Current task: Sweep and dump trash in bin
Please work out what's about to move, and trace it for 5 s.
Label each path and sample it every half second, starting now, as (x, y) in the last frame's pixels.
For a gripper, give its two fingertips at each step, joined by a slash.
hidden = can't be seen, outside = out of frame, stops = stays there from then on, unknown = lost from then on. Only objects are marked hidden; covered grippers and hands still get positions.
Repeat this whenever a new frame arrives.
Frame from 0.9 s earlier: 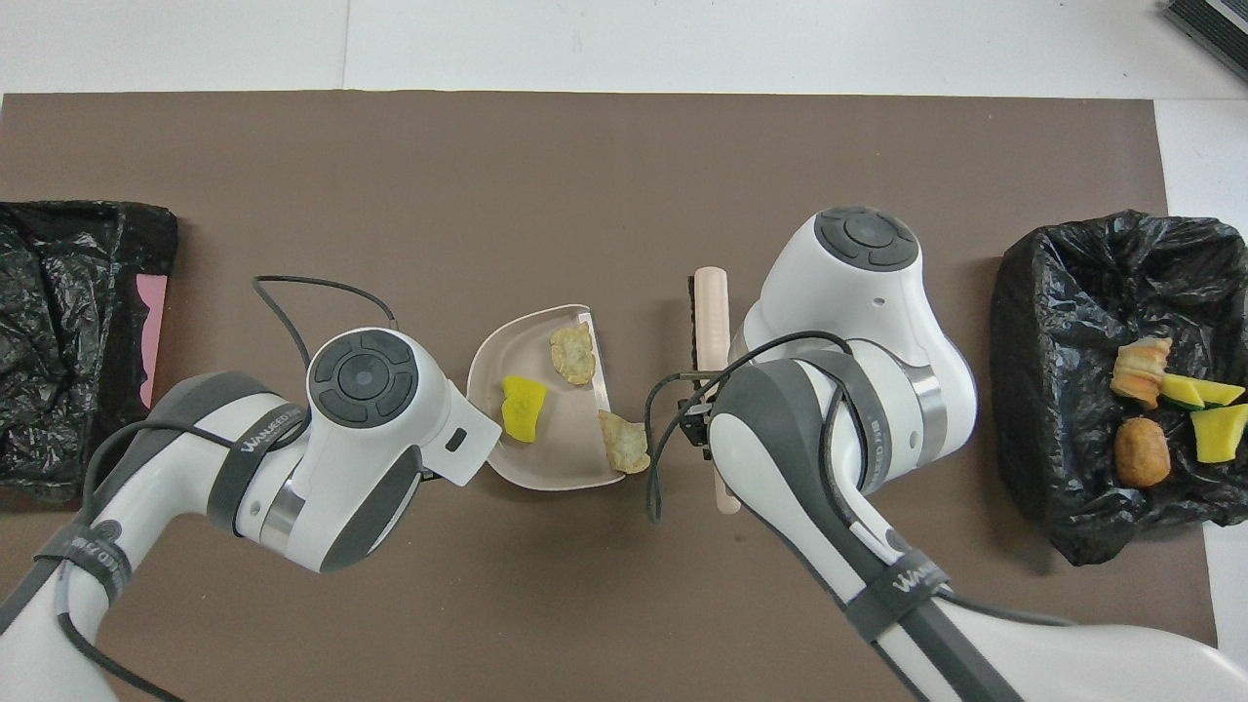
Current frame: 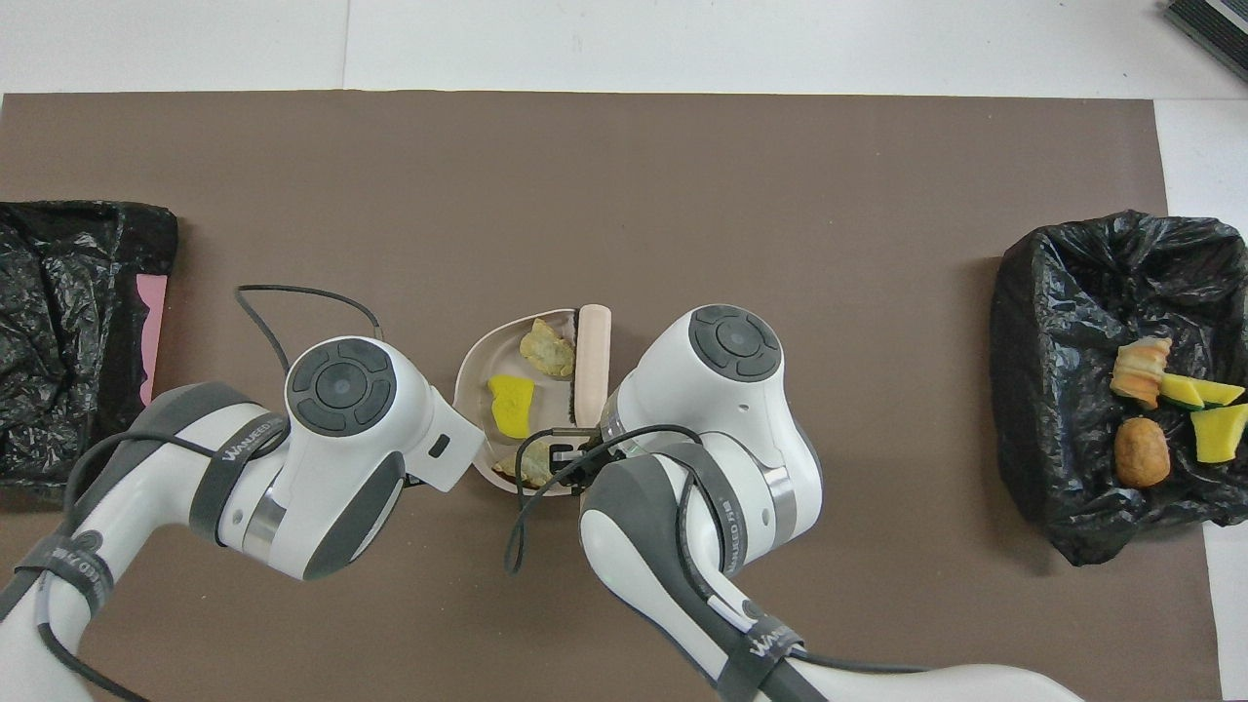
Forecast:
beige dustpan: (511, 402) (410, 385) (256, 382) (76, 388) (19, 359) hidden hidden hidden hidden (212, 312) (360, 275)
beige hand brush: (591, 423) (628, 433) (630, 462) (590, 509) (578, 529) stops
yellow food piece: (511, 404) (404, 388) (249, 386) (84, 396) hidden hidden (2, 425) hidden hidden hidden hidden
pale dumpling: (546, 349) (445, 326) (296, 318) (138, 326) hidden hidden hidden hidden hidden hidden hidden
pale dumpling: (530, 464) (428, 452) (273, 454) (105, 470) hidden hidden hidden hidden hidden hidden hidden
robot's left gripper: (425, 439)/(421, 415) (346, 423)/(340, 399) (114, 429)/(110, 401) outside outside outside outside outside outside (190, 396)/(163, 381) (442, 350)/(417, 343)
robot's right gripper: (596, 486)/(576, 485) (667, 486)/(647, 486) (646, 523)/(625, 525) (598, 576)/(577, 578) (591, 592)/(571, 593) (617, 583)/(550, 586) (683, 511)/(601, 519) (810, 427)/(723, 443) (945, 339)/(858, 364) (1043, 322)/(952, 337) (1077, 319)/(984, 326)

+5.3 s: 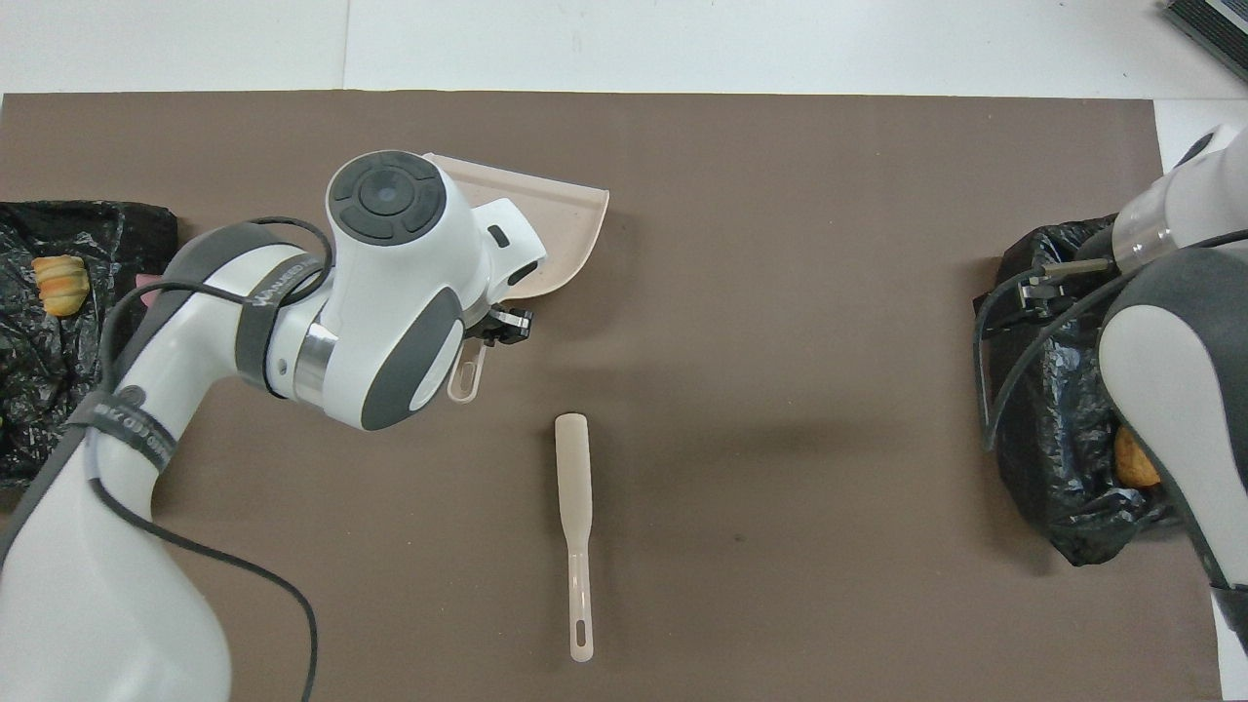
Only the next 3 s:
beige dustpan: (505, 248) (520, 236) (543, 241) stops
robot's left gripper: (513, 322)/(489, 320) (559, 312)/(536, 313) (578, 295)/(511, 303) (478, 270)/(398, 273) (275, 257)/(179, 265) (135, 277)/(25, 282) (98, 322)/outside
robot's right gripper: (1076, 319)/(983, 326) (1164, 320)/(1066, 316) (1146, 330)/(1047, 327) (1146, 330)/(1047, 327) (1146, 330)/(1047, 327) (1145, 327)/(1047, 324) (1165, 329)/(1063, 326)

